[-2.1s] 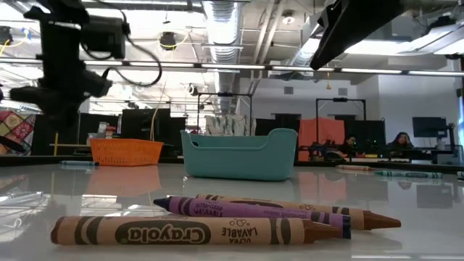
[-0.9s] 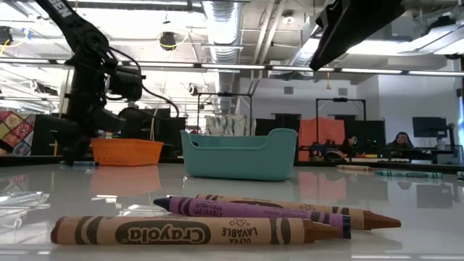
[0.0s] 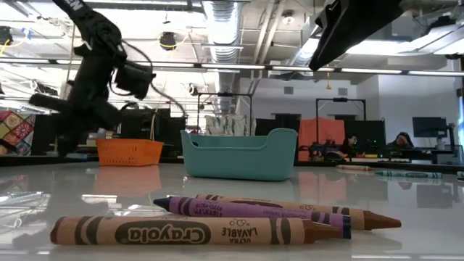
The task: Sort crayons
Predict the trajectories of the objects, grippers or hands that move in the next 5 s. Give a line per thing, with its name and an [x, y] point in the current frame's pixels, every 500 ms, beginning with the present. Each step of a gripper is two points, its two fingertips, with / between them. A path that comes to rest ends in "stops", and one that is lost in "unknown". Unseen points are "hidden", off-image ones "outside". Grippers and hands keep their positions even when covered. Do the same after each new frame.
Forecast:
blue crayon: [68, 155] [120, 109] [197, 72] [220, 111] hidden hidden hidden hidden hidden hidden hidden
teal crayon: [409, 174] [409, 174] [409, 174] [409, 174] [409, 174] [409, 174] [409, 174] [409, 174] [395, 164] [323, 116] [277, 101]
left gripper: [61, 156]/[65, 154] [120, 110]/[123, 108] [193, 78]/[197, 74] [215, 117]/[219, 113] [220, 127]/[228, 126] [237, 99]/[245, 97] [265, 49]/[272, 46] outside outside outside outside
right gripper: [310, 68]/[315, 70] [320, 67]/[326, 70] [379, 77]/[398, 75] [427, 69]/[453, 68] [435, 93]/[463, 92] [434, 126]/[452, 124] [424, 151]/[429, 148] [425, 174]/[430, 169] [410, 168]/[414, 166] [338, 122]/[342, 120] [292, 109]/[296, 107]

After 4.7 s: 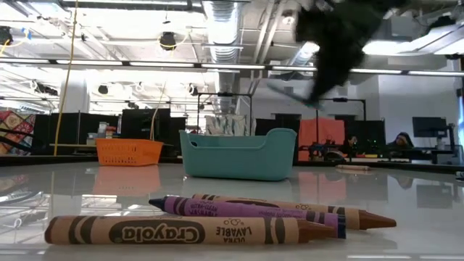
teal crayon: [294, 96] [265, 105] [236, 113] [243, 121] hidden hidden hidden hidden hidden hidden hidden
right gripper: [310, 104]/[314, 102] [280, 113]/[284, 110] [251, 121]/[255, 119] [254, 127]/[258, 124] [264, 129]/[271, 130] [355, 70]/[360, 69] [400, 113]/[408, 112] [426, 141]/[436, 141] [425, 147]/[435, 147] [423, 153]/[434, 153] [435, 152]/[447, 152]

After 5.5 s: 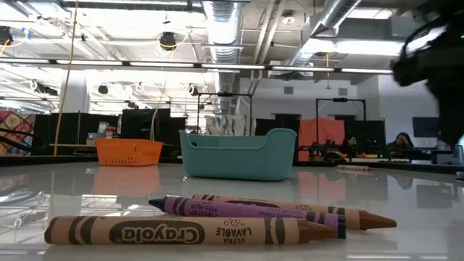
right gripper: [451, 149]/[463, 150] outside outside outside [448, 150]/[454, 147] [444, 163]/[450, 160] [445, 167]/[451, 164] [447, 171]/[453, 169] [448, 173]/[455, 172] [453, 173]/[458, 172] [460, 174]/[463, 171]

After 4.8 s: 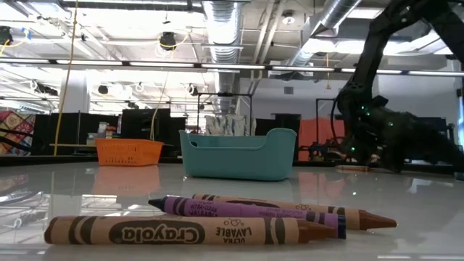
light blue crayon: [461, 175] [461, 175] [461, 175] [461, 175] [461, 175] [461, 175] [461, 175] [461, 177] [461, 178] [431, 159] [381, 128]
right gripper: [460, 173]/[463, 171] [460, 174]/[463, 172] [459, 175]/[463, 173] [459, 175]/[463, 173] [460, 174]/[463, 172] [460, 174]/[463, 172] [460, 176]/[463, 174] [462, 178]/[463, 175] [461, 178]/[463, 175] [418, 157]/[425, 154] [362, 120]/[372, 119]

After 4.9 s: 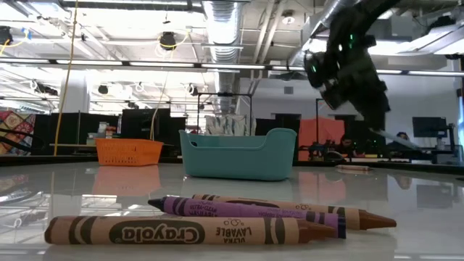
light blue crayon: [396, 139] [320, 81] [251, 63] [243, 120] hidden hidden hidden hidden hidden hidden hidden
left gripper: outside [106, 21]/[135, 33] [54, 27]/[86, 36] [49, 22]/[83, 31] [51, 20]/[86, 28] [87, 0]/[118, 4] outside outside outside outside outside
right gripper: [375, 133]/[383, 131] [312, 68]/[328, 69] [247, 44]/[276, 56] [240, 102]/[268, 93] [248, 107]/[271, 91] [310, 85]/[315, 84] [329, 126]/[336, 125] [346, 152]/[352, 150] [354, 164]/[358, 163] [355, 162]/[359, 160] [355, 155]/[359, 154]

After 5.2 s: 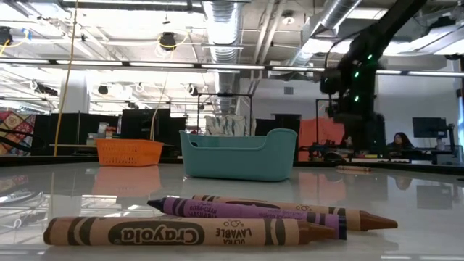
blue crayon: [352, 152] [327, 100] [281, 74] [255, 99] [239, 114] [241, 112] hidden hidden hidden hidden hidden
left gripper: outside [67, 7]/[98, 15] [35, 0]/[67, 10] outside outside outside outside outside outside outside outside
right gripper: [355, 152]/[360, 151] [328, 102]/[334, 100] [274, 73]/[284, 75] [258, 103]/[267, 102] [248, 120]/[257, 117] [249, 120]/[258, 117] stops

